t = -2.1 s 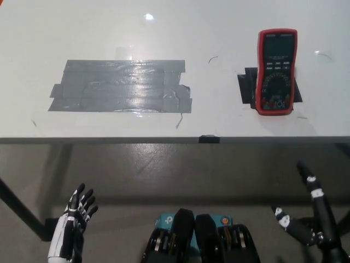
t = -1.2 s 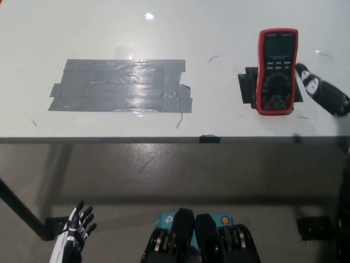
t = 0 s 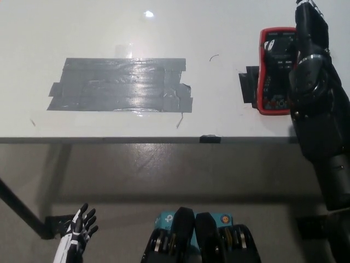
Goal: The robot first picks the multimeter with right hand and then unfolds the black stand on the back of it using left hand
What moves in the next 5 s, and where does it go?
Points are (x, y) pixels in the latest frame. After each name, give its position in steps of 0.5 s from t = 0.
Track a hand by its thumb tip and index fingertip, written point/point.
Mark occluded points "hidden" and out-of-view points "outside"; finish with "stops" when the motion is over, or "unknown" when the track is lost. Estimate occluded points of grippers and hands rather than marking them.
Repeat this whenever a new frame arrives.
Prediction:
red multimeter: (276, 72) (276, 72) (276, 72) (276, 72) (278, 72) (282, 71) (286, 72) (280, 69) (259, 64) (259, 74) (243, 87)
left robot hand: (79, 216)/(86, 205) (84, 218)/(89, 205) (85, 219)/(90, 205) (86, 219)/(92, 204) (86, 218)/(92, 204) (86, 216)/(92, 201) (84, 213)/(92, 197) (86, 212)/(91, 197) (90, 212)/(90, 197) (86, 191)/(80, 150) (70, 135)/(83, 65)
right robot hand: (261, 46)/(295, 0) (258, 38)/(294, 0) (255, 48)/(293, 0) (254, 57)/(289, 9) (256, 50)/(293, 11) (263, 37)/(294, 17) (277, 29)/(296, 27) (288, 26)/(306, 33) (290, 27)/(308, 43) (298, 47)/(300, 59) (284, 64)/(278, 75)

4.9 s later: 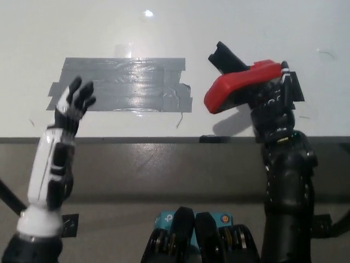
red multimeter: (244, 85) (238, 95) (235, 93) (244, 118) (246, 127) (244, 129) (245, 130) (246, 128) (247, 123) (259, 112) (280, 87)
left robot hand: (65, 145)/(78, 78) (91, 95)/(102, 13) (126, 71)/(127, 0) (134, 66)/(137, 0) (151, 84)/(162, 0) (167, 100)/(183, 5) (177, 116)/(193, 18) (180, 126)/(198, 26) (178, 127)/(197, 24) (182, 138)/(201, 33) (196, 166)/(211, 55)
right robot hand: (285, 62)/(280, 74) (282, 72)/(268, 77) (282, 47)/(257, 49) (289, 64)/(262, 62) (290, 71)/(263, 69) (290, 69)/(260, 66) (292, 67)/(261, 65) (293, 65)/(261, 63) (293, 60)/(262, 58) (306, 45)/(269, 41) (334, 21)/(285, 14)

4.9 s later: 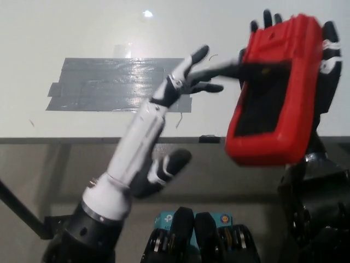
red multimeter: (276, 92) (292, 73) (295, 70) (263, 87) (248, 97) (254, 98) (258, 97) (261, 96) (265, 96) (268, 97) (273, 93)
left robot hand: (188, 153)/(207, 48) (220, 200)/(224, 75) (149, 140)/(125, 5) (200, 151)/(198, 0) (222, 153)/(230, 1) (217, 147)/(222, 4) (212, 143)/(212, 5) (213, 149)/(212, 20) (218, 158)/(216, 37) (222, 162)/(217, 39) (222, 173)/(219, 44)
right robot hand: (329, 23)/(278, 15) (349, 17)/(302, 9) (349, 19)/(307, 11) (319, 28)/(278, 25) (302, 36)/(263, 34) (309, 39)/(270, 37) (314, 38)/(274, 36) (318, 38)/(278, 35) (322, 37)/(282, 34) (325, 35)/(283, 32) (329, 29)/(286, 26)

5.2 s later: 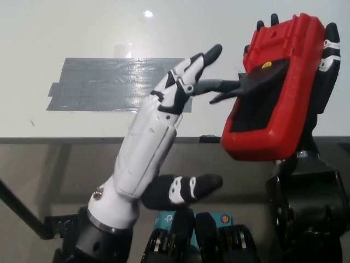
red multimeter: (275, 89) (290, 74) (298, 70) (303, 51) (293, 69) (286, 107) (293, 82) (295, 23) (289, 33) (281, 55) (276, 83)
left robot hand: (220, 180)/(220, 47) (253, 232)/(242, 96) (264, 251)/(251, 108) (190, 261)/(169, 91) (139, 262)/(127, 124) (145, 262)/(131, 138) (148, 262)/(136, 146) (154, 262)/(143, 151) (155, 262)/(143, 154) (155, 262)/(144, 159) (156, 262)/(145, 161)
right robot hand: (332, 25)/(288, 22) (349, 16)/(309, 7) (349, 17)/(317, 6) (349, 19)/(325, 8) (337, 31)/(329, 36) (307, 67)/(314, 80) (299, 35)/(317, 39) (294, 6)/(317, 7) (265, 0)/(293, 0) (250, 19)/(285, 0) (244, 51)/(272, 13)

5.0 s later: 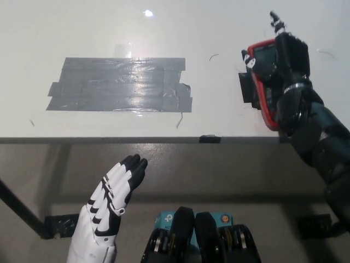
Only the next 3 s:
left robot hand: (156, 262)/(145, 161) (156, 262)/(146, 161) (156, 262)/(146, 162) (156, 259)/(144, 133) (151, 221)/(140, 125) (131, 215)/(121, 146) (112, 227)/(103, 175)
right robot hand: (244, 51)/(272, 13) (241, 60)/(265, 17) (236, 55)/(264, 7) (232, 0)/(276, 0) (232, 60)/(275, 21) (247, 152)/(295, 83) (260, 204)/(320, 128)

